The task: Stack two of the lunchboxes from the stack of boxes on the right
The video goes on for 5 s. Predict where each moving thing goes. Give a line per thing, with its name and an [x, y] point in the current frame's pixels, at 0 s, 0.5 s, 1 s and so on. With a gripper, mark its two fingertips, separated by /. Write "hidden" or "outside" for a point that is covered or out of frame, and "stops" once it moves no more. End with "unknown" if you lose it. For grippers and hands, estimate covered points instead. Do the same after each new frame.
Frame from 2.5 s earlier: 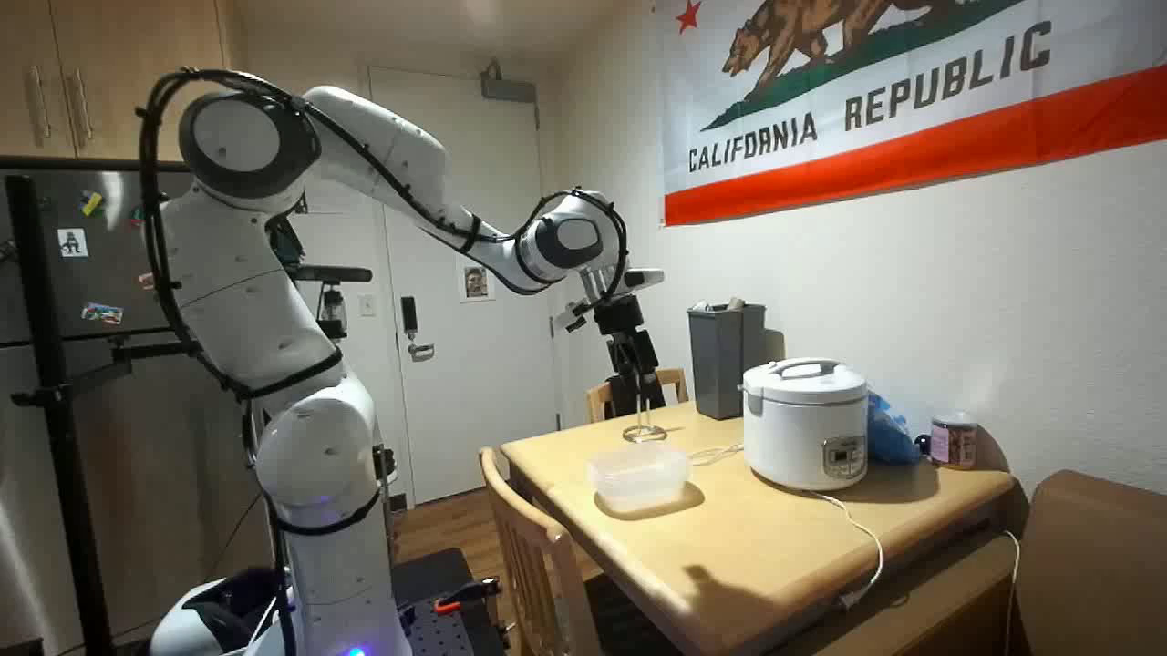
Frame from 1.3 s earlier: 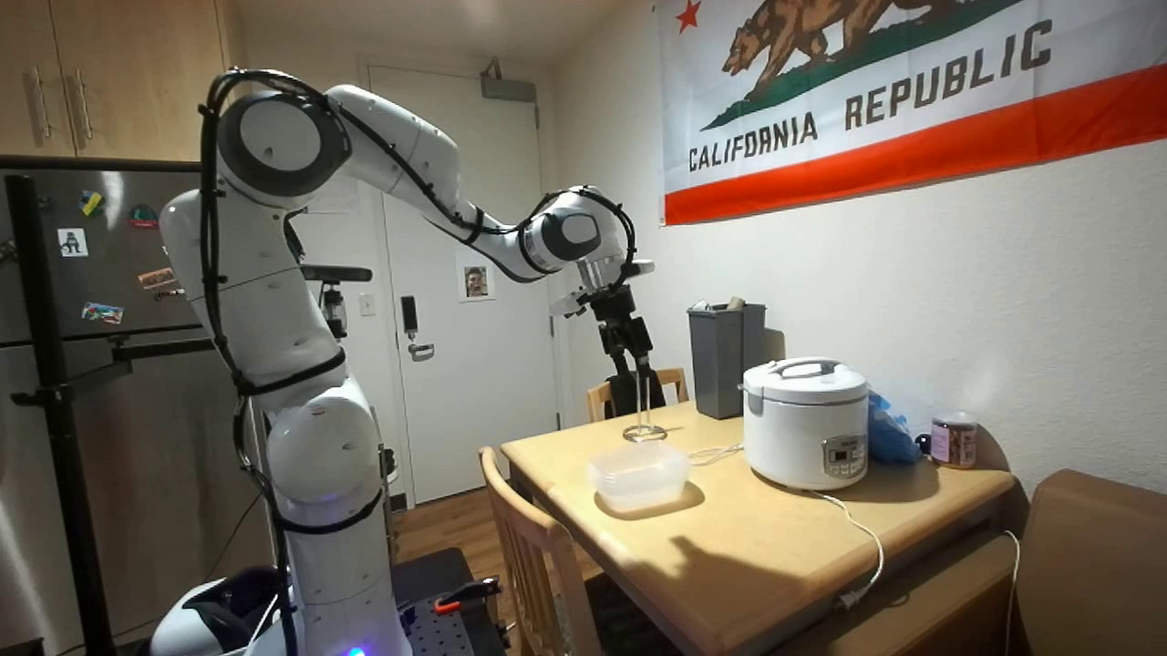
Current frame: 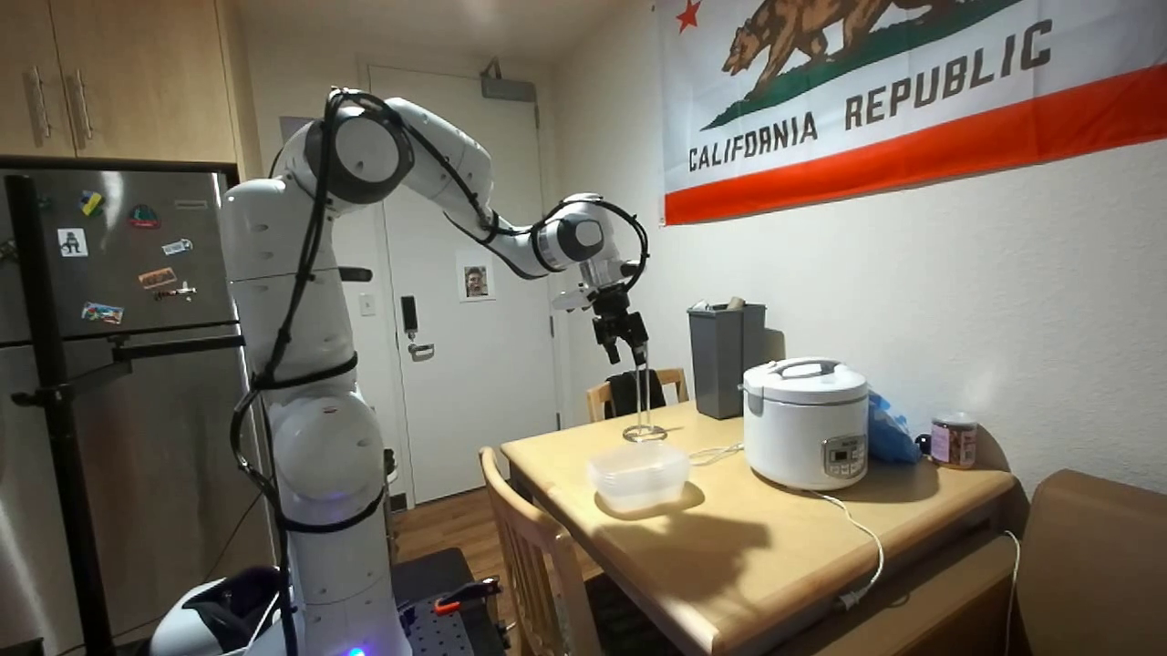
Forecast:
clear plastic lunchbox: [638, 472] [638, 472] [638, 472] [638, 472] [638, 472] [638, 472] [638, 472] [640, 458] [642, 445] [644, 432] [647, 430]
gripper: [640, 364]/[616, 363] [643, 386]/[619, 383] [649, 426]/[625, 419] [636, 454]/[619, 439] [644, 467]/[628, 450] [644, 471]/[630, 456] [643, 475]/[633, 463] [643, 475]/[641, 472] [645, 468]/[643, 466] [650, 429]/[647, 427] [646, 405]/[644, 404]

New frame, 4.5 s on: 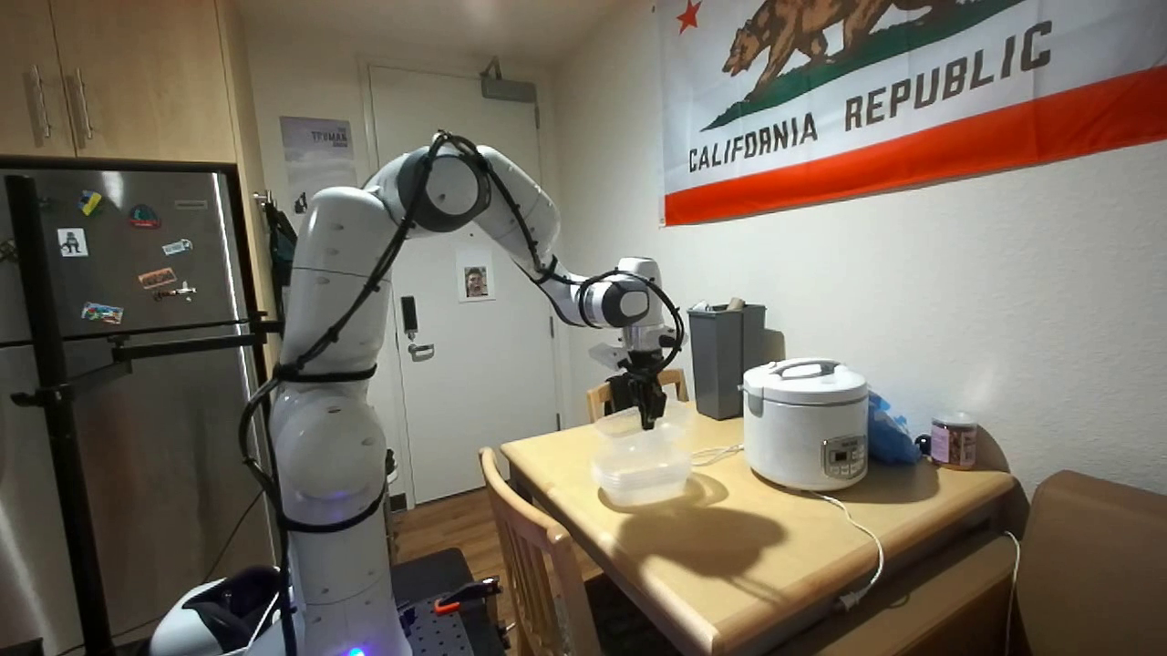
clear plastic lunchbox: [644, 432] [647, 430] [650, 428] [656, 458] [666, 465] [673, 465] [681, 474] [684, 493] [689, 512] [698, 517] [700, 519]
gripper: [650, 431]/[647, 430] [646, 406]/[643, 405] [653, 421]/[651, 420] [649, 461]/[648, 459] [658, 474]/[658, 471] [658, 476]/[658, 473] [671, 480]/[670, 477] [680, 501]/[678, 498] [694, 521]/[692, 518] [704, 524]/[702, 521] [711, 535]/[700, 519]

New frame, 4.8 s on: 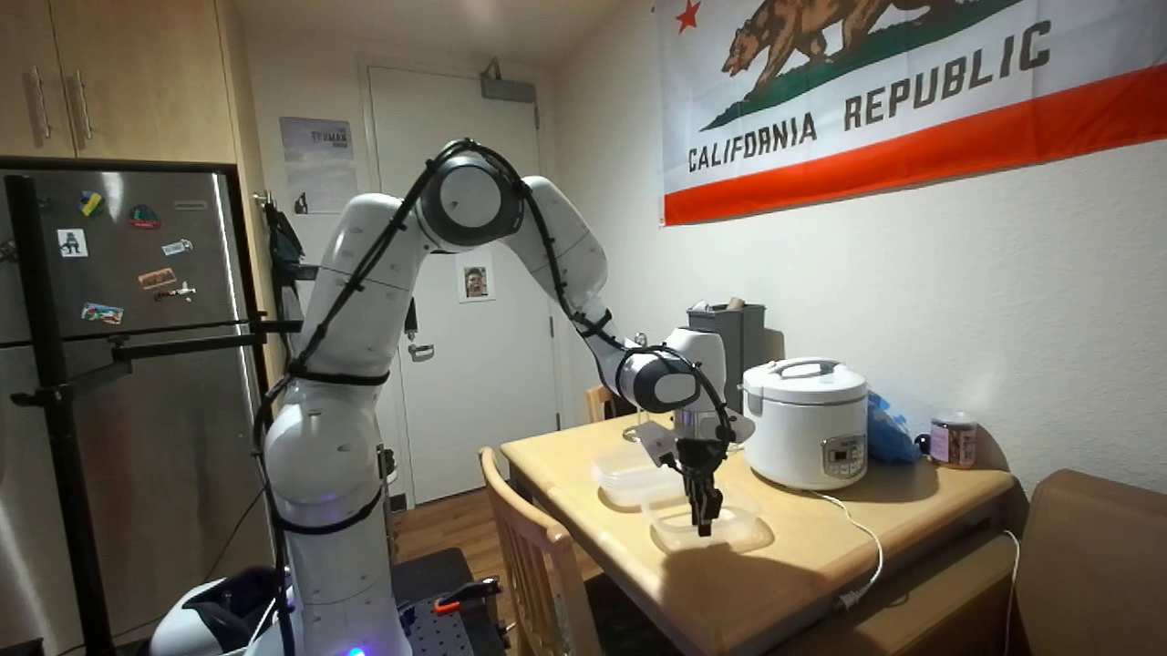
gripper: [706, 534]/[700, 525] [718, 524]/[702, 501] [701, 482]/[687, 464] [672, 433]/[659, 421] [659, 418]/[646, 408] [660, 420]/[643, 411] [663, 426]/[640, 419] [667, 451]/[641, 440] [668, 474]/[642, 461] [665, 480]/[652, 473] [672, 480]/[649, 468]

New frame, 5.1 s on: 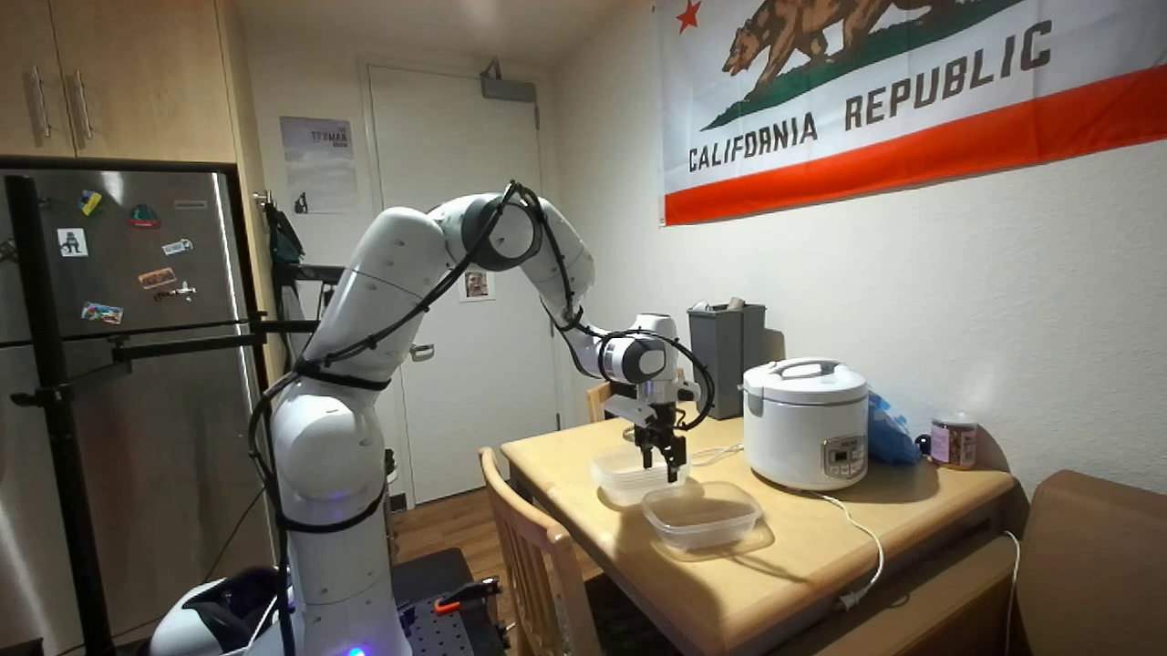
gripper: [672, 480]/[649, 468] [667, 470]/[656, 465] [663, 462]/[658, 459] [668, 464]/[651, 456] [668, 466]/[650, 458] [666, 470]/[650, 463] [660, 471]/[655, 469] [658, 470]/[656, 470] [658, 460]/[656, 459] [655, 445]/[653, 444] [663, 446]/[661, 445]

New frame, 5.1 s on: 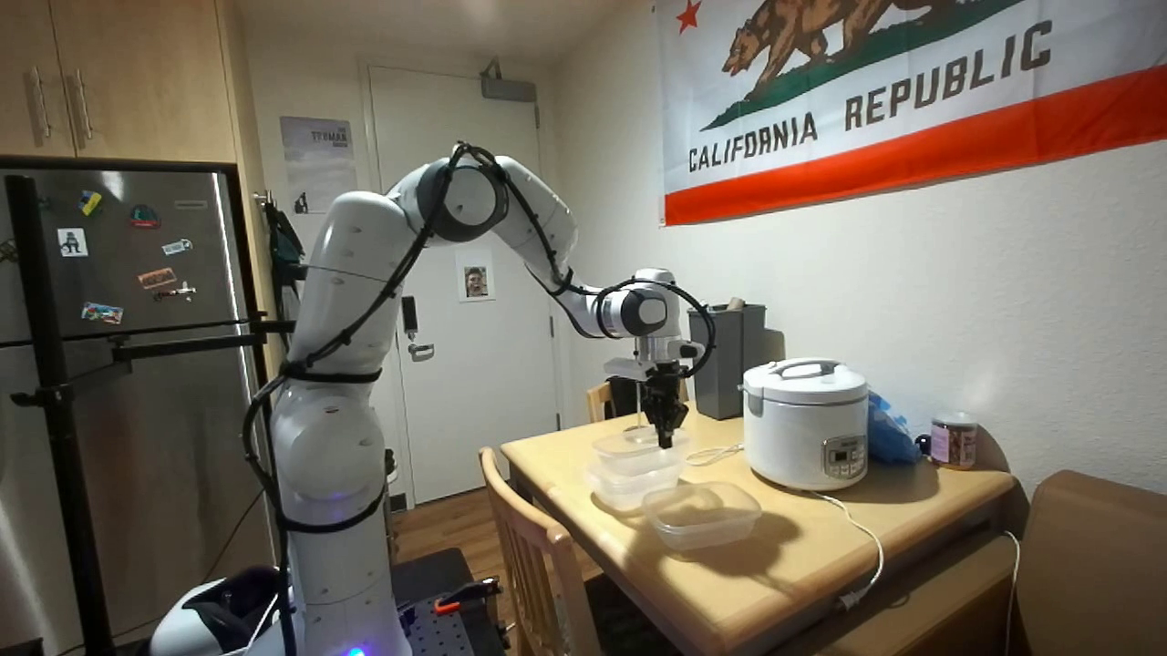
clear plastic lunchbox: [642, 452] [657, 456] [668, 462] [675, 472] [682, 480] [689, 484] [692, 489] [691, 496] [690, 502] stops
gripper: [667, 447]/[665, 446] [682, 451]/[680, 450] [689, 457]/[687, 456] [696, 473]/[694, 472] [700, 483]/[699, 482] [708, 486]/[706, 485] [712, 487]/[710, 485] [710, 493]/[709, 491] [708, 502]/[706, 501] stops

